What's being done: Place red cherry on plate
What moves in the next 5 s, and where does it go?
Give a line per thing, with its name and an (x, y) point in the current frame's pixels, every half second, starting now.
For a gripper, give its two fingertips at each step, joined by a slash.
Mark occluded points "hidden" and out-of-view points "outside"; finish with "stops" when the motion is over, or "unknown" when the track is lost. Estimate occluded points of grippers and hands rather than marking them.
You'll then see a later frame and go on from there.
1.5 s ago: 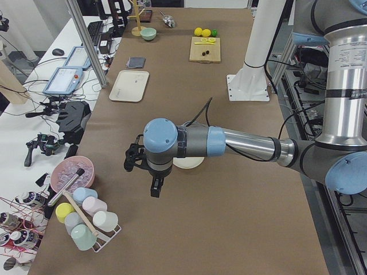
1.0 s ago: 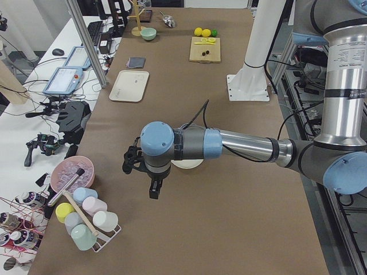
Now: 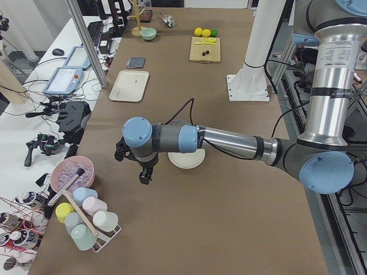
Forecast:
robot's left gripper: (149, 180)/(156, 160) (149, 176)/(156, 157) (152, 173)/(159, 155) (154, 166)/(160, 149) (157, 163)/(163, 146) (157, 163)/(164, 147) (161, 167)/(168, 151) (168, 171)/(175, 155) (171, 171)/(178, 156) (175, 172)/(182, 157) (178, 173)/(184, 160)

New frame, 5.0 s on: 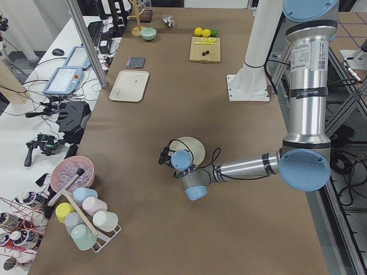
cream round plate: (187, 152) (188, 152) (189, 151) (186, 133) (182, 111) (180, 95) (182, 91) (184, 86) (185, 85) stops
robot's left gripper: (178, 173)/(184, 159) (181, 168)/(182, 165) (181, 167)/(181, 167) (178, 152)/(178, 152) (172, 128)/(173, 127) (175, 110)/(175, 109) (178, 100)/(179, 100) (182, 96)/(182, 96) (184, 95)/(184, 95) (183, 99)/(185, 91) (174, 100)/(176, 88)

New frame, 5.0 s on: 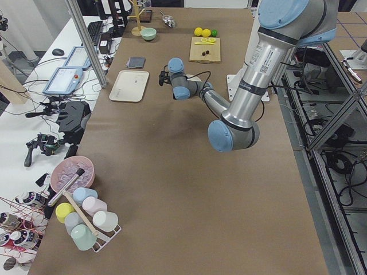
robot's left gripper: (175, 100)/(177, 87) (164, 116)/(169, 102) (158, 136)/(164, 120) (158, 151)/(164, 134) (157, 153)/(163, 136) (155, 150)/(161, 133) (153, 148)/(159, 131) (151, 147)/(158, 130) stops
robot's right gripper: outside outside outside outside outside (190, 2)/outside (198, 14)/(195, 9) (200, 27)/(196, 21) (199, 39)/(196, 33) (203, 46)/(200, 40) (205, 51)/(202, 45)

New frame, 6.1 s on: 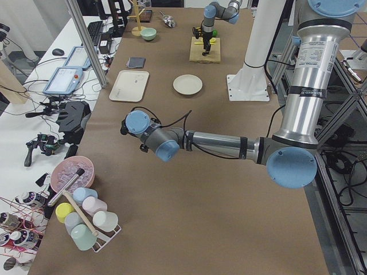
dark red cherry pair: (205, 53) (206, 53) (205, 53) (199, 40) (193, 34) (187, 31) (186, 44) (187, 62) (188, 77) (190, 84) (191, 85)
robot's right gripper: (205, 55)/(203, 50) (206, 55)/(205, 54) (206, 53)/(205, 52) (200, 41)/(200, 40) (191, 30)/(191, 30) (186, 30)/(186, 30) (190, 45)/(190, 44) (189, 63)/(189, 62) (189, 78)/(189, 76) (191, 84)/(191, 82) (189, 86)/(189, 81)

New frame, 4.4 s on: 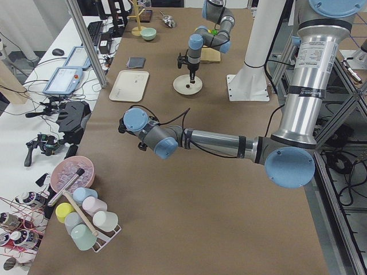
robot's left gripper: (147, 146)/(154, 129) (147, 145)/(153, 129) (147, 145)/(153, 129) (147, 146)/(153, 129) (147, 149)/(153, 132) (147, 154)/(151, 136) (142, 162)/(147, 144) (142, 165)/(147, 147) (148, 173)/(152, 155) (154, 185)/(157, 166) (165, 198)/(168, 177)
robot's right gripper: (191, 83)/(191, 82) (189, 86)/(189, 82) (187, 75)/(187, 67) (188, 50)/(189, 43) (181, 31)/(181, 24) (173, 16)/(172, 10) (176, 10)/(175, 4) (179, 4)/outside (180, 3)/outside (182, 3)/outside (186, 2)/outside

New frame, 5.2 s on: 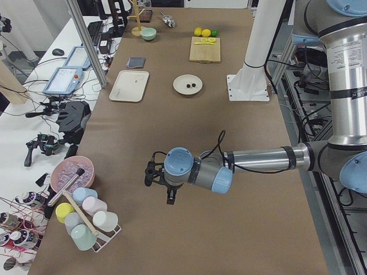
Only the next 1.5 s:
robot's left gripper: (169, 199)/(172, 178) (167, 196)/(170, 176) (160, 191)/(165, 171) (159, 191)/(164, 171)

